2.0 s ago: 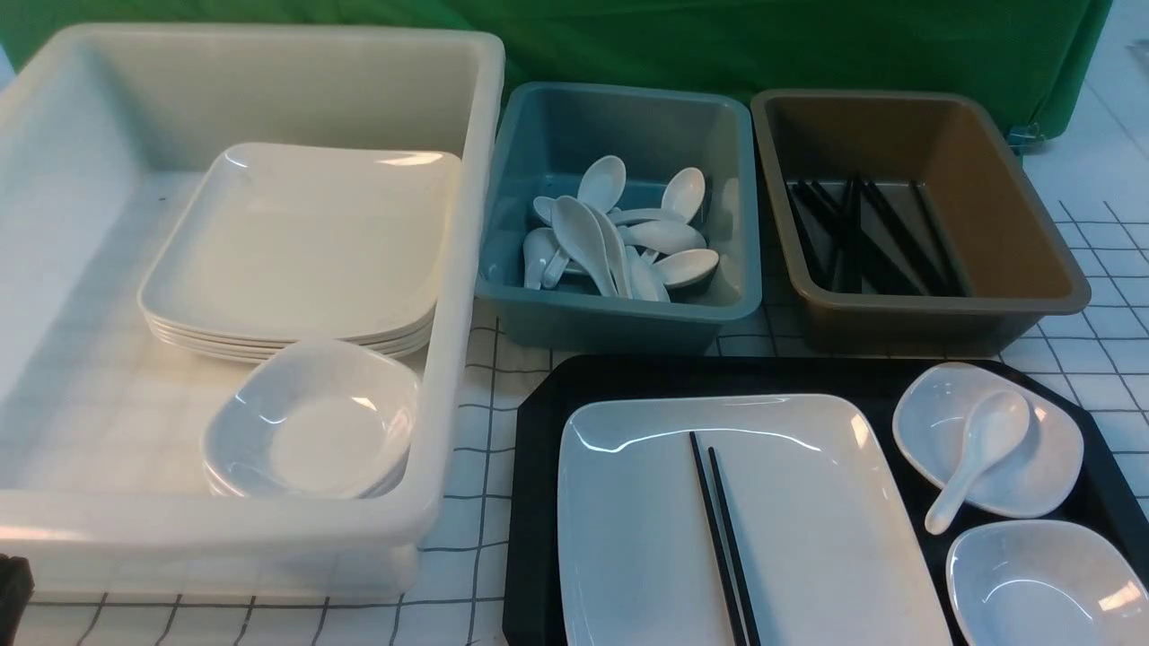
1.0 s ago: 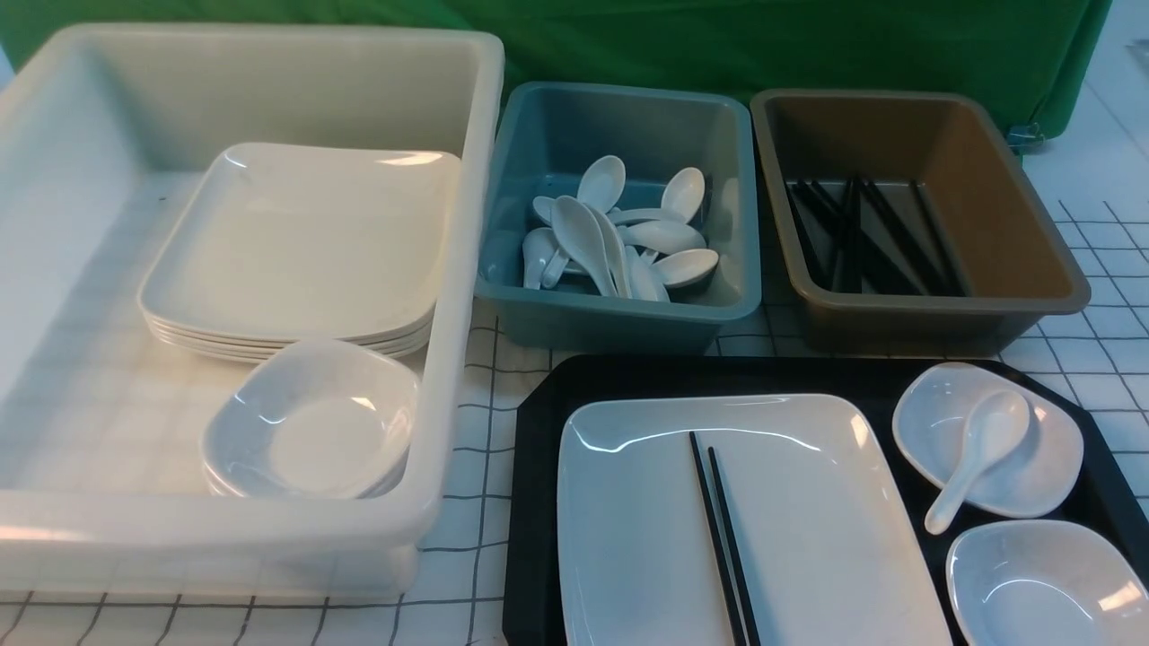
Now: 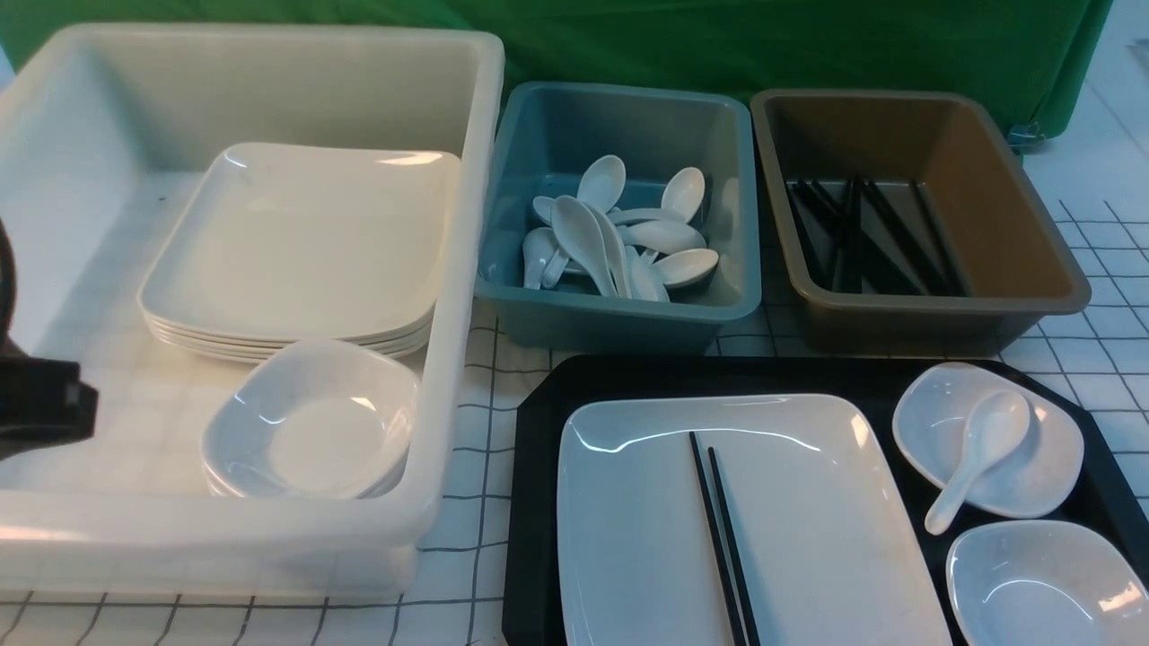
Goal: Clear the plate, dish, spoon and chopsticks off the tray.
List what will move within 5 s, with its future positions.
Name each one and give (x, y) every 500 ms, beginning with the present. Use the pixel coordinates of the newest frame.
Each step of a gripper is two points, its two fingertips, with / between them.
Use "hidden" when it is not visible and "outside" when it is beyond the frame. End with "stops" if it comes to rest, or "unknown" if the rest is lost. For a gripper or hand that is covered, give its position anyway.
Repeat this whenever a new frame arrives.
white soup spoon: (978, 454) (978, 454) (978, 454) (978, 454) (972, 466) (1000, 483) (894, 262) (739, 221) (644, 231) hidden (659, 239)
robot's left gripper: (72, 406)/(74, 406) (348, 355)/(348, 355) (548, 475)/(548, 475) (576, 538)/(576, 538) (575, 537)/(575, 537) (573, 532)/(574, 532) (614, 380)/(614, 380) (562, 180)/(563, 180) (612, 306)/(612, 306) (764, 566)/(772, 570) (725, 622)/outside
robot's right gripper: outside (884, 579)/(888, 576) (1007, 444)/(1033, 440) (961, 454)/(1031, 467) (940, 474)/(993, 487) (979, 495)/(1002, 498) (885, 319)/(906, 320) (694, 136)/(711, 138) (673, 141)/(728, 145) (1067, 18)/(1069, 17) outside

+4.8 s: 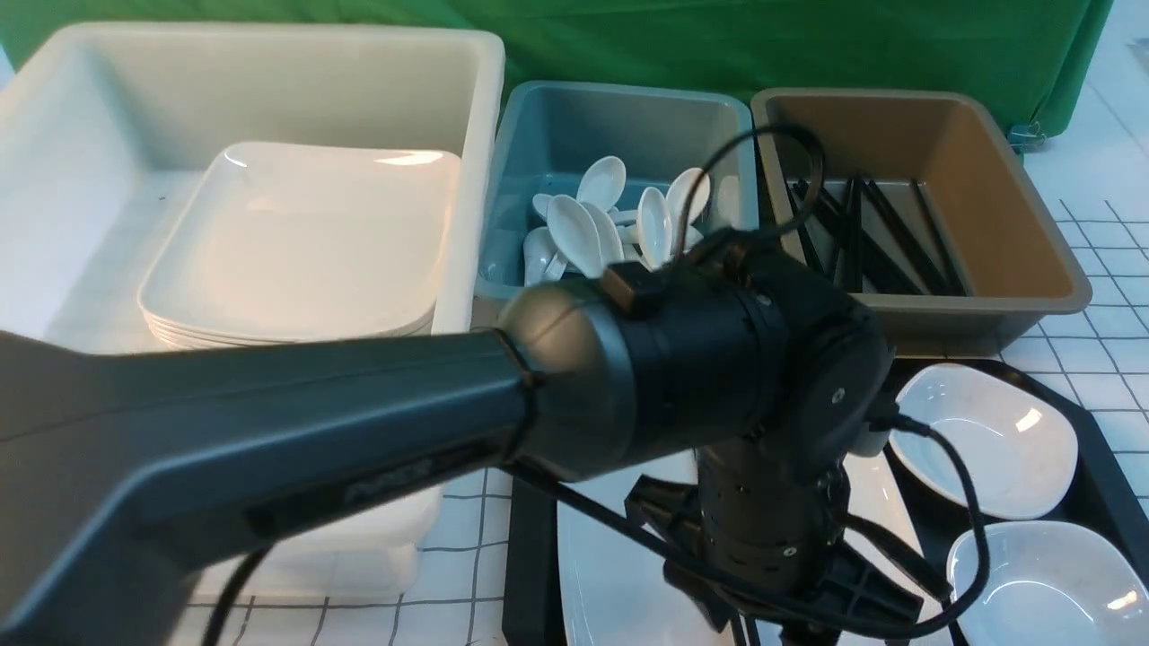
pair of black chopsticks: (725, 545) hidden hidden (880, 440) (924, 177) (915, 160) (889, 221) (889, 235) stops
robot's left gripper: (735, 615)/(794, 644) (715, 643)/outside outside (802, 585)/(820, 594) (924, 146)/(943, 148) (901, 170)/(915, 173) (874, 181)/(911, 190) (857, 227)/(875, 232) (1000, 544)/(1001, 545) (882, 420)/(884, 421) (576, 457)/(578, 458)
robot's right gripper: outside outside outside outside outside outside outside outside outside outside (1089, 505)/(1109, 499)

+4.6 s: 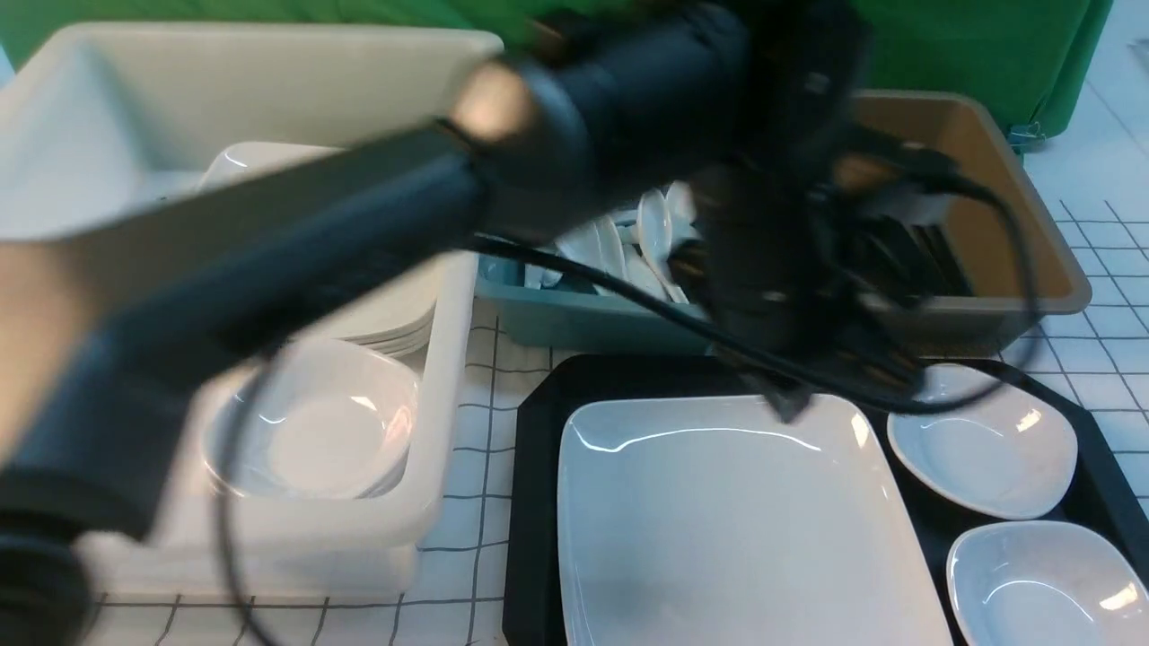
small white dish: (1052, 594) (1052, 594) (1052, 594) (1052, 594) (1084, 589) (671, 398) (311, 275) (305, 413) stops
robot's left gripper: (811, 403)/(813, 404) (541, 482)/(543, 483) (501, 480)/(503, 482) (505, 479)/(506, 481) (502, 477)/(503, 478) (243, 351)/(245, 352) outside outside (64, 329)/(66, 329) (410, 390)/(411, 390) (498, 466)/(498, 466)
robot's right gripper: outside (1039, 556)/(1072, 545) outside outside (1046, 624)/(1052, 620) (825, 270)/(831, 267) (275, 302)/(281, 297) (272, 402)/(300, 376) (480, 251)/(502, 228) (973, 462)/(1016, 436) (954, 531)/(1008, 496)

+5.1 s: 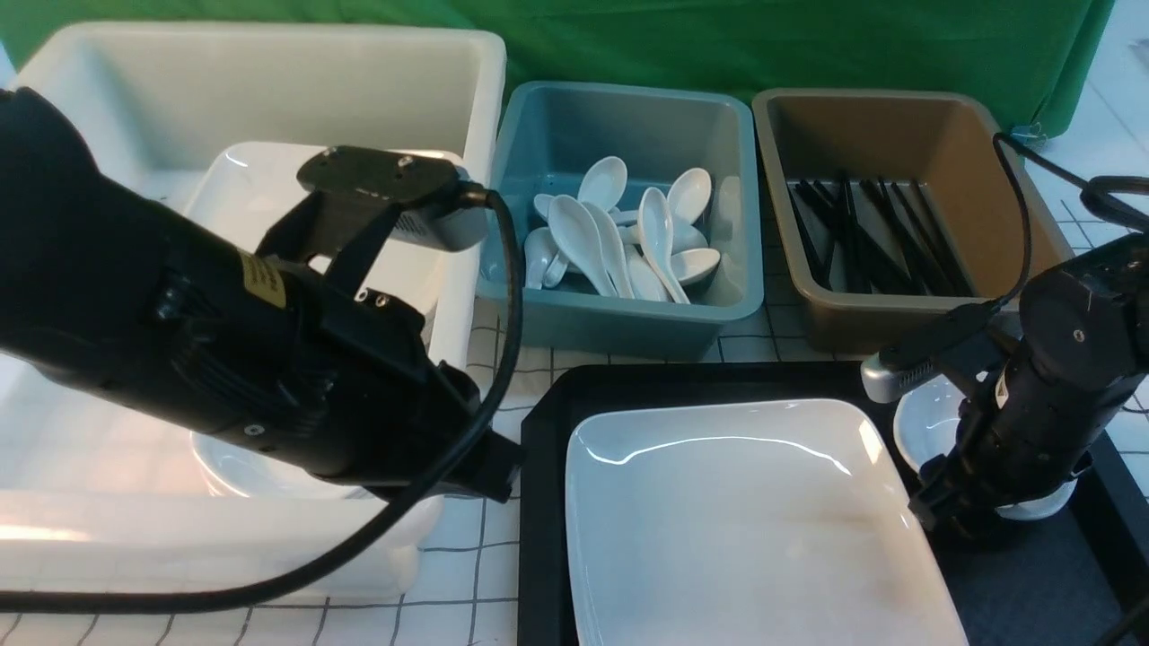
small white dish: (987, 443) (1018, 461) (819, 272) (549, 237) (332, 397) (303, 416) stops
white square plate: (752, 538) (764, 534) (768, 533) (768, 533) (768, 533) (768, 533) (768, 533) (768, 533) (768, 533) (752, 538) (804, 488)
robot's left gripper: (495, 465)/(495, 465) (498, 457)/(498, 457) (418, 361)/(419, 361) outside outside (43, 223)/(44, 223) (326, 320)/(326, 320) (626, 443)/(626, 443) (701, 411)/(702, 412) (671, 410)/(671, 411) (551, 305)/(552, 306)
robot's right gripper: (947, 529)/(1000, 495) (971, 499)/(983, 489) (856, 249)/(862, 245) (371, 222)/(377, 216) (267, 426)/(290, 391) (445, 261)/(482, 208) (968, 326)/(972, 325) (878, 431)/(936, 429) (850, 445)/(893, 442) (847, 455)/(864, 452) (915, 323)/(918, 322)

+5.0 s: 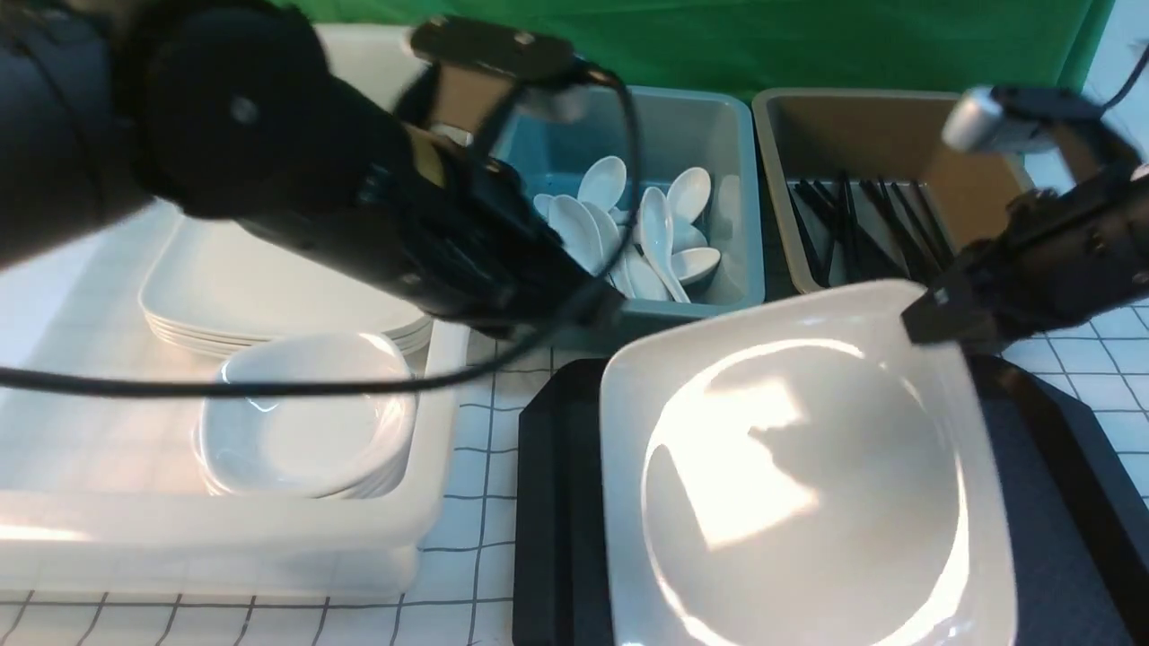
white square plate: (804, 488) (660, 200) (460, 43) (281, 88) (276, 135) (303, 163) (315, 207) (303, 227) (298, 235) (307, 230) (298, 233)
robot's left gripper: (551, 305)/(552, 306) (327, 177)/(328, 177) (88, 139)/(89, 138) (81, 149)/(82, 149) (66, 154)/(67, 154) (66, 154)/(67, 154) (66, 154)/(67, 154) (81, 168)/(82, 168) (154, 269)/(155, 269) (182, 372)/(183, 372) (172, 297)/(173, 297)
robot's right gripper: (915, 323)/(918, 322) outside outside outside (398, 17)/(401, 16) (408, 27)/(418, 24) (400, 17)/(430, 9) (428, 20)/(445, 14) outside outside outside

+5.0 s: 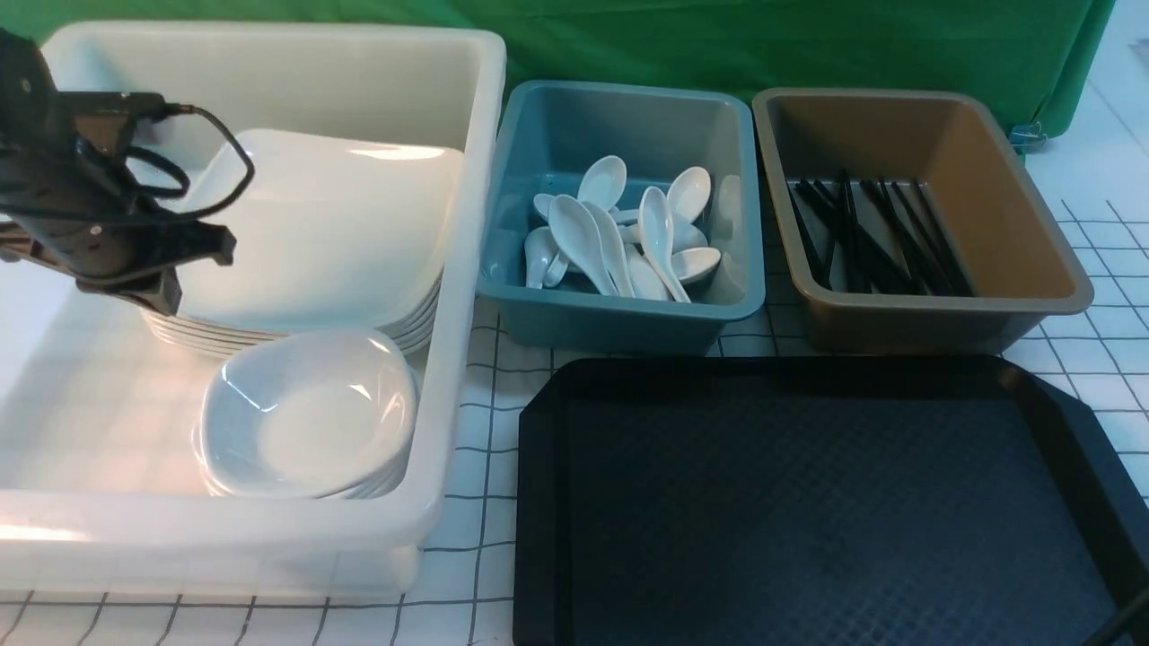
robot's left gripper: (172, 297)/(173, 297) (159, 157)/(160, 157) (130, 88)/(132, 89) outside outside outside outside (23, 573)/(25, 573) stops

